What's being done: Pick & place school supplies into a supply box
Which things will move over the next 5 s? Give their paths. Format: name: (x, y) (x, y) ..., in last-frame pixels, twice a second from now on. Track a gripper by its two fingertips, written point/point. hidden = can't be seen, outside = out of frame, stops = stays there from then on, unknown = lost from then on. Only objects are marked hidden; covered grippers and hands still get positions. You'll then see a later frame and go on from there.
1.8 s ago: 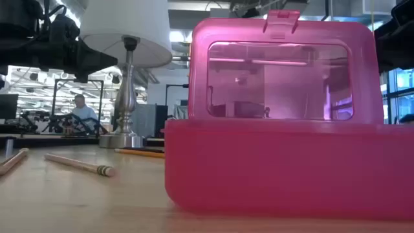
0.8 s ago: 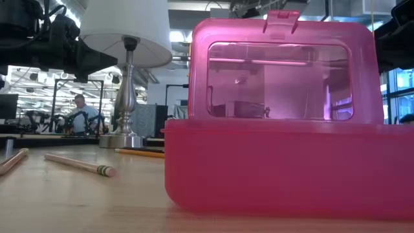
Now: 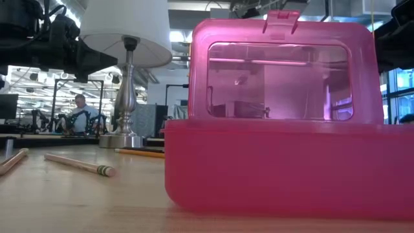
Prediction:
robot's right gripper: (354, 45)/(354, 45) (354, 45)/(354, 45) (354, 45)/(354, 45) (354, 45)/(354, 45) (354, 45)/(354, 45) (354, 45)/(354, 45) (354, 45)/(354, 45) (354, 45)/(354, 45) (357, 44)/(355, 45) (362, 29)/(352, 39) (357, 40)/(353, 48)

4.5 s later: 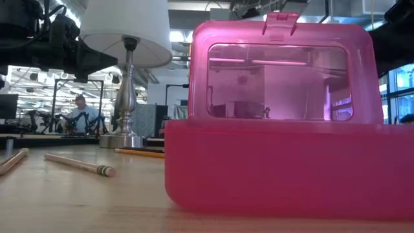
robot's right gripper: (362, 29)/(352, 39) (357, 40)/(353, 48) (398, 108)/(397, 109) (410, 132)/(407, 130) (405, 132)/(402, 130) (407, 138)/(405, 135) outside outside outside (391, 91)/(390, 91) (332, 17)/(332, 19)

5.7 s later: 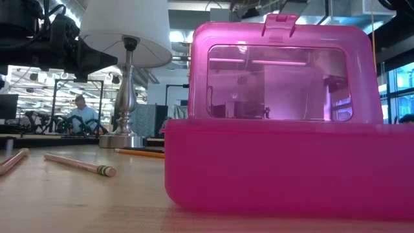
black marker: hidden hidden (386, 19) (369, 52) (349, 89) (331, 130) (333, 195) stops
robot's left gripper: (118, 60)/(118, 60) (118, 60)/(118, 60) (118, 62)/(118, 62) (118, 63)/(118, 62) (118, 63)/(118, 63) (118, 63)/(118, 62) (118, 63)/(117, 62) (108, 39)/(101, 32) (100, 23)/(87, 14) (104, 54)/(92, 48) (67, 107)/(50, 107)
robot's right gripper: outside outside outside (316, 56)/(312, 58) (308, 127)/(304, 125) (321, 140)/(313, 137) (330, 66)/(318, 71) outside outside outside outside

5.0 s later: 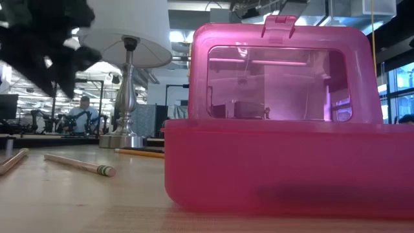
orange pencil with yellow eraser cap: (11, 162) (11, 162) (35, 160) (59, 157) (74, 135) (98, 45) hidden hidden (262, 27) (275, 53) (285, 80)
wooden pencil with green ferrule: (80, 164) (80, 164) (102, 160) (123, 156) (136, 154) stops
robot's left gripper: (71, 102)/(54, 102) (41, 144)/(22, 147) (24, 160)/(3, 163) (10, 162)/(8, 162) (8, 140)/(7, 140) (48, 61)/(46, 61) outside outside (233, 1)/outside (238, 93)/(239, 92) (229, 116)/(230, 115)

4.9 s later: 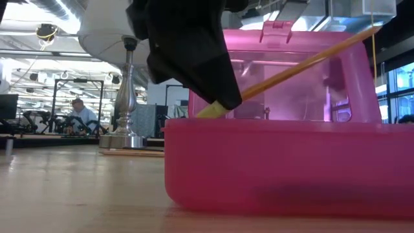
black marker: (333, 195) (328, 195) (325, 195) stops
orange pencil with yellow eraser cap: (287, 74) (278, 104) (277, 161) (278, 191) hidden hidden hidden hidden hidden hidden hidden
robot's left gripper: (232, 110)/(233, 108) (218, 147)/(219, 146) (227, 143)/(232, 140) (227, 143)/(232, 140) (228, 146)/(239, 138) (280, 60)/(292, 33) outside outside outside stops

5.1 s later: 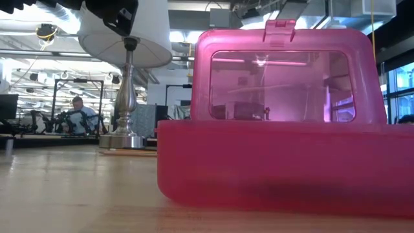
yellow highlighter: hidden hidden hidden hidden (361, 21) (347, 74) (334, 131) (336, 137) hidden hidden hidden
robot's right gripper: outside outside outside outside outside (318, 103)/(312, 105) (327, 132)/(320, 133) (332, 133)/(319, 135) outside outside outside

